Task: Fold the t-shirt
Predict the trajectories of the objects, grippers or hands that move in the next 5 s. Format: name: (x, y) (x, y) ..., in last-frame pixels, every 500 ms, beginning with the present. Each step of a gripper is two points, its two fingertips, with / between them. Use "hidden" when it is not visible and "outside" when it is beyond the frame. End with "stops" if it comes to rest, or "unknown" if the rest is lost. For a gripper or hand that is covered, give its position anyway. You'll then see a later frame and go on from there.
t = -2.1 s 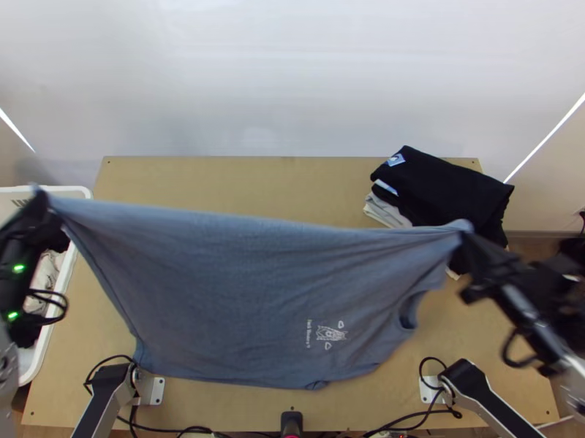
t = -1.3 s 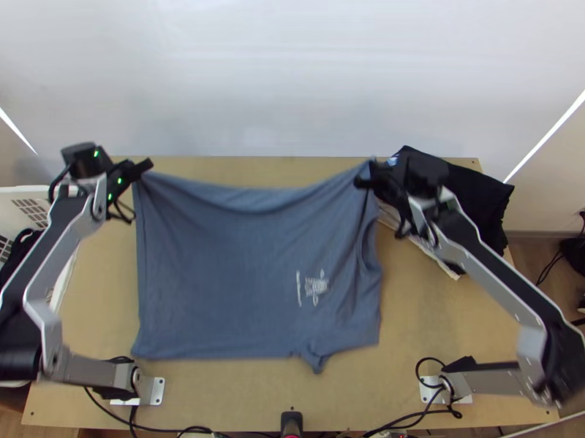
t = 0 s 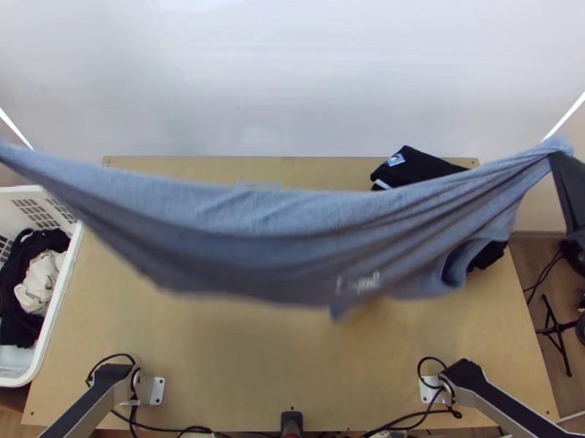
blue t-shirt: (288, 230) (273, 282) (267, 293) (263, 278) (263, 263) (266, 250) (267, 245) stops
robot's left gripper: outside (51, 189)/(51, 189) (130, 198)/(130, 198) (139, 174)/(139, 174) (144, 172)/(144, 172) (151, 163)/(151, 163) (119, 154)/(144, 142) (104, 175)/(132, 160) (100, 182)/(128, 166) (103, 188)/(132, 172) (104, 188)/(133, 173)
robot's right gripper: (548, 144)/(548, 144) (469, 177)/(469, 177) (349, 195)/(349, 195) (348, 182)/(348, 182) (372, 159)/(372, 159) (365, 140)/(367, 141) (369, 133)/(392, 143) (398, 253)/(427, 266) (388, 298)/(412, 306) (380, 300)/(397, 305) (371, 297)/(388, 301)

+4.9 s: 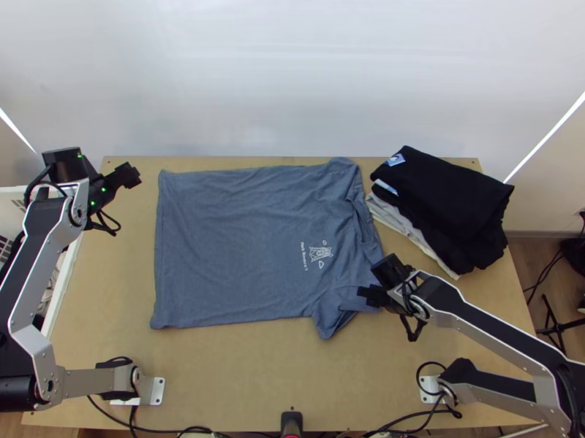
blue t-shirt: (267, 245) (267, 245) (267, 245) (267, 245) (267, 245) (267, 245) (267, 245) (267, 245) (267, 245) (270, 238) (256, 193)
robot's left gripper: (105, 188)/(134, 173) (99, 189)/(129, 173) (111, 210)/(144, 205) (105, 220)/(138, 220) (105, 223)/(138, 223) (103, 227)/(136, 228) (123, 286)/(152, 294) (131, 315)/(158, 324) (147, 317)/(162, 323) (153, 286)/(153, 286) (138, 178)/(138, 178)
robot's right gripper: (372, 298)/(389, 303) (376, 292)/(392, 296) (383, 285)/(387, 286) (381, 285)/(392, 288) (379, 285)/(387, 287) (384, 286)/(384, 286) (389, 282)/(389, 282) (393, 281)/(393, 281) (394, 280)/(394, 280) (400, 259)/(400, 259) (394, 162)/(394, 162)

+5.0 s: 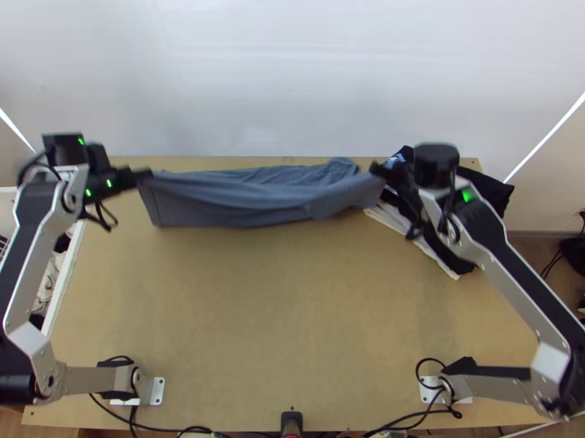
blue t-shirt: (256, 193) (249, 128) (250, 156) (256, 246) (257, 300) (239, 214) (271, 176) (293, 221) (266, 281) (254, 294) (254, 281)
robot's left gripper: (138, 178)/(138, 178) (62, 78)/(62, 78) outside outside (103, 235)/(103, 235) (72, 135)/(72, 135) outside outside (53, 205)/(53, 205) (115, 188)/(115, 188) (125, 169)/(125, 169)
robot's right gripper: (394, 162)/(394, 162) (421, 71)/(421, 71) (556, 83)/(556, 83) (541, 160)/(541, 160) (406, 214)/(406, 214) (384, 119)/(384, 119) (518, 67)/(518, 67) outside (437, 174)/(437, 174) (346, 194)/(346, 194) (350, 178)/(350, 178)

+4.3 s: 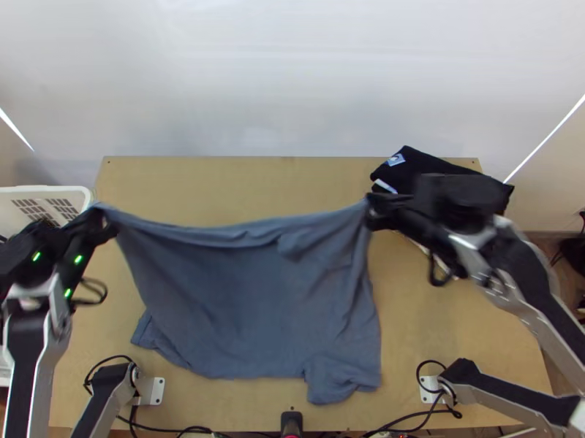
blue t-shirt: (254, 299) (254, 286) (254, 273) (254, 259) (254, 258) (254, 258) (254, 262) (254, 267) stops
robot's left gripper: (102, 203)/(102, 203) (120, 171)/(120, 171) (136, 169)/(136, 169) (155, 162)/(155, 162) (159, 158)/(159, 158) (147, 168)/(147, 168) (143, 181)/(143, 181) (143, 196)/(143, 196) (144, 202)/(144, 202) (126, 195)/(149, 193) (109, 191)/(138, 186)
robot's right gripper: (364, 194)/(364, 194) (342, 186)/(342, 186) (363, 162)/(363, 162) (359, 161)/(359, 161) (356, 162)/(356, 162) (358, 170)/(358, 170) (360, 187)/(360, 187) (360, 224)/(360, 224) (361, 251)/(361, 251) (347, 257)/(372, 258) (355, 296)/(389, 301)

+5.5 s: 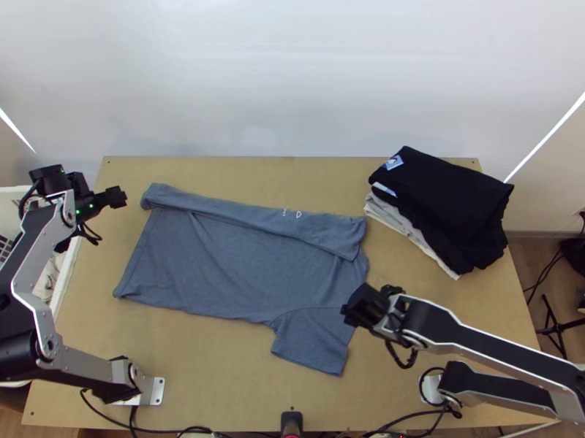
blue t-shirt: (252, 269) (252, 269) (252, 269) (252, 269) (252, 269) (252, 269) (254, 269) (255, 264) (254, 253) (254, 243) (252, 237)
robot's left gripper: (93, 202)/(122, 194) (94, 207)/(124, 199) (96, 208)/(125, 200) (81, 242)/(112, 244) (92, 291)/(117, 301) (109, 294)/(129, 304) (123, 287)/(123, 287) (122, 274)/(122, 274) (122, 249)/(122, 249) (127, 219)/(127, 219) (131, 205)/(131, 205)
robot's right gripper: (350, 317)/(376, 327) (343, 331)/(359, 336) (349, 328)/(355, 330) (354, 324)/(354, 324) (354, 324)/(354, 324) (355, 324)/(355, 324) (360, 321)/(360, 321) (365, 317)/(365, 317) (368, 292)/(368, 292) (368, 270)/(368, 270) (367, 245)/(367, 245)

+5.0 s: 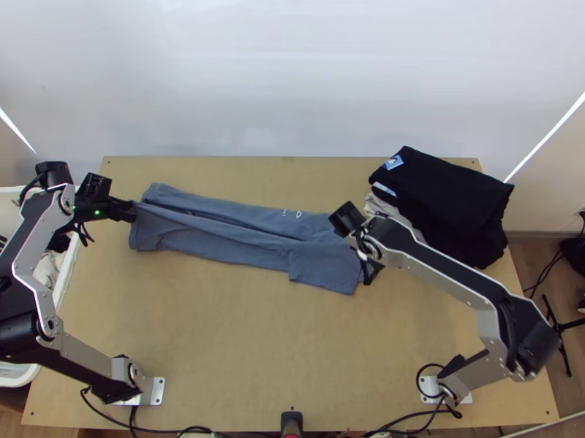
robot's left gripper: (131, 205)/(131, 205) (134, 189)/(134, 189) (144, 187)/(144, 187) (140, 192)/(140, 192) (140, 194)/(140, 194) (116, 175)/(142, 173) (112, 204)/(132, 195) (140, 211)/(153, 204) (146, 207)/(161, 204) (173, 212)/(187, 210) (146, 198)/(146, 198)
robot's right gripper: (367, 245)/(367, 245) (363, 230)/(363, 230) (361, 223)/(361, 223) (364, 223)/(364, 223) (363, 217)/(364, 217) (349, 200)/(373, 218) (353, 177)/(384, 196) (355, 179)/(385, 196) (360, 179)/(390, 194) (367, 173)/(396, 189) (381, 174)/(410, 191)

